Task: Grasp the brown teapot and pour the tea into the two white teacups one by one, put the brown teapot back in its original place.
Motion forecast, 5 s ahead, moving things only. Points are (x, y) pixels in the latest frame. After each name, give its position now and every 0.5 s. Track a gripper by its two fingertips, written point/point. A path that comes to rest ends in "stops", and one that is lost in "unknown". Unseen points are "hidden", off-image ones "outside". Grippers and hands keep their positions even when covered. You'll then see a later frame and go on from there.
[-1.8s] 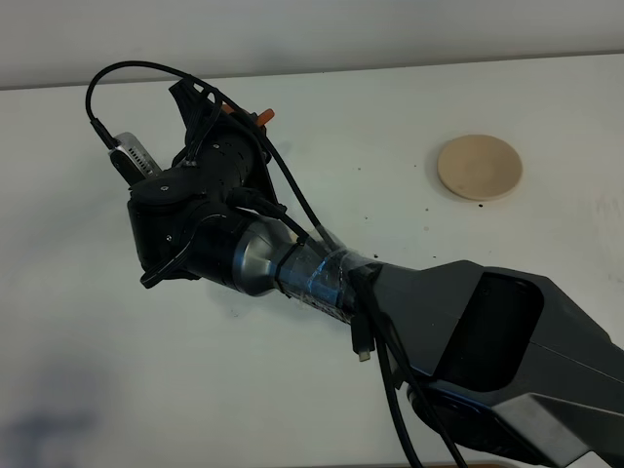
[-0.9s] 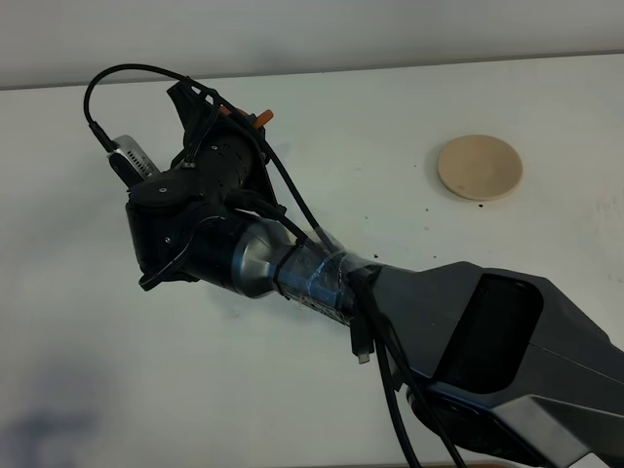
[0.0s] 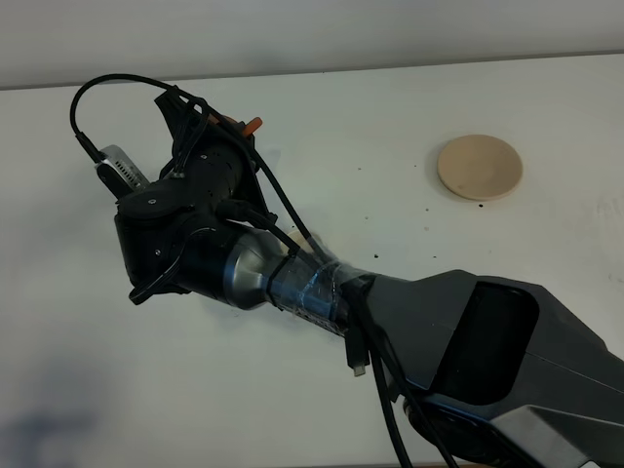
brown teapot: (213, 158) (213, 162) (228, 164) hidden (228, 183) (248, 177) (279, 175) (314, 180) (353, 207) (353, 213) (353, 219)
black robot gripper: (243, 139)/(238, 129) (245, 147)/(241, 136) (266, 154)/(263, 142) (263, 181)/(266, 170) (266, 193)/(271, 182) (284, 189)/(290, 178) (317, 191)/(323, 180) (354, 200)/(360, 188) (396, 226)/(401, 214) (395, 231)/(400, 218) (395, 236)/(398, 223)

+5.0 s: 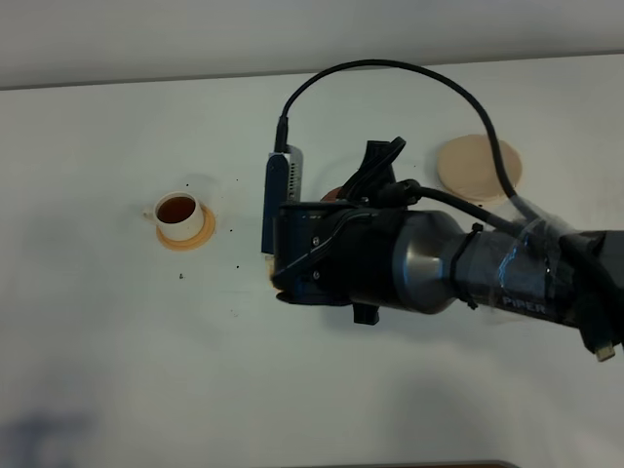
brown teapot: (353, 219) hidden (356, 229) (358, 220) (358, 214) (356, 212) (353, 207) (349, 203) (347, 200) (346, 196) (346, 194)
black robot gripper: (395, 236)/(398, 223) (398, 245)/(399, 233) (399, 232)/(398, 219) (399, 215)/(396, 203) (397, 203)/(393, 191) (394, 198)/(389, 186) (388, 192)/(383, 181) (383, 186)/(376, 176) (380, 181)/(373, 171) (378, 175)/(371, 165) (376, 170)/(369, 161)

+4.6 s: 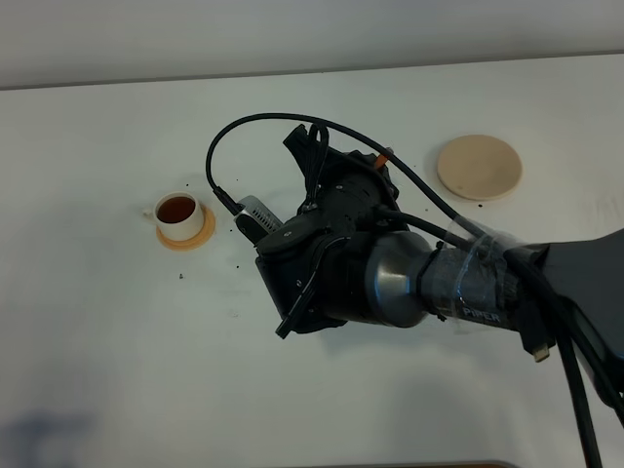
brown teapot: (346, 195) (345, 193) (345, 191) (342, 192) (339, 192) (338, 190) (338, 188) (337, 186) (337, 186) (338, 187) (342, 200)
black robot gripper: (377, 173)/(371, 163) (375, 169)/(369, 160) (373, 166)/(367, 157) (370, 165)/(362, 157) (366, 165)/(358, 157) (364, 162)/(356, 155) (363, 159)/(355, 152) (362, 156)/(354, 149) (362, 155)/(354, 149) (363, 158)/(356, 151) (378, 181)/(372, 171)

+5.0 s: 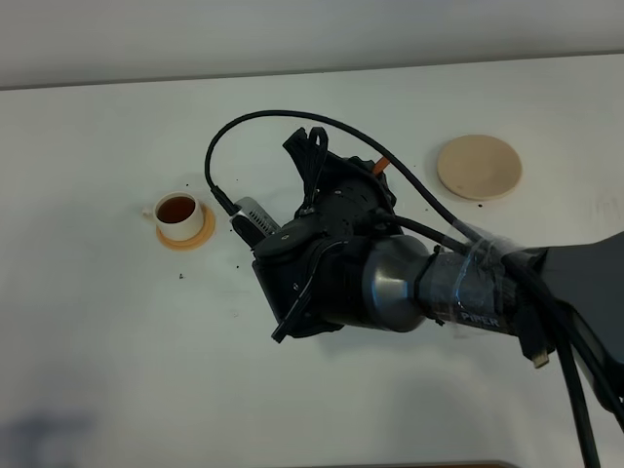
brown teapot: (342, 200) hidden hidden (382, 235) (391, 217) (438, 156) (457, 154) (475, 152) (489, 151) stops
black robot gripper: (375, 179)/(369, 170) (408, 199)/(408, 186) (417, 228)/(420, 216) (421, 250)/(427, 239) (429, 236)/(435, 226) (472, 185)/(480, 177) (485, 185)/(494, 178) (499, 185)/(509, 179) (508, 185)/(519, 179) (504, 183)/(519, 177) (499, 185)/(527, 177)

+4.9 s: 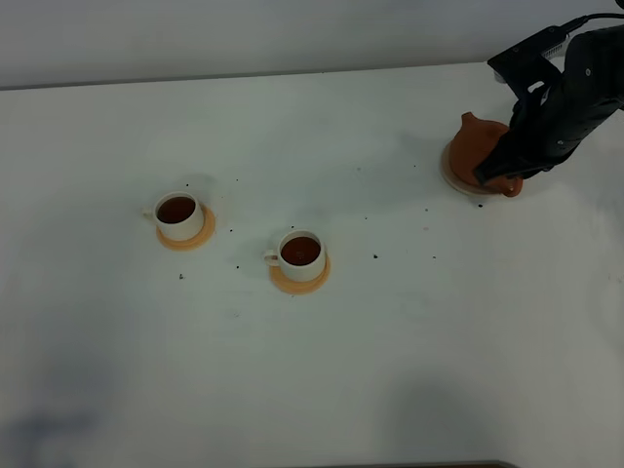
black robot gripper: (498, 182)/(525, 175) (503, 194)/(536, 186) (575, 257)/(605, 244) outside outside outside outside outside outside outside outside

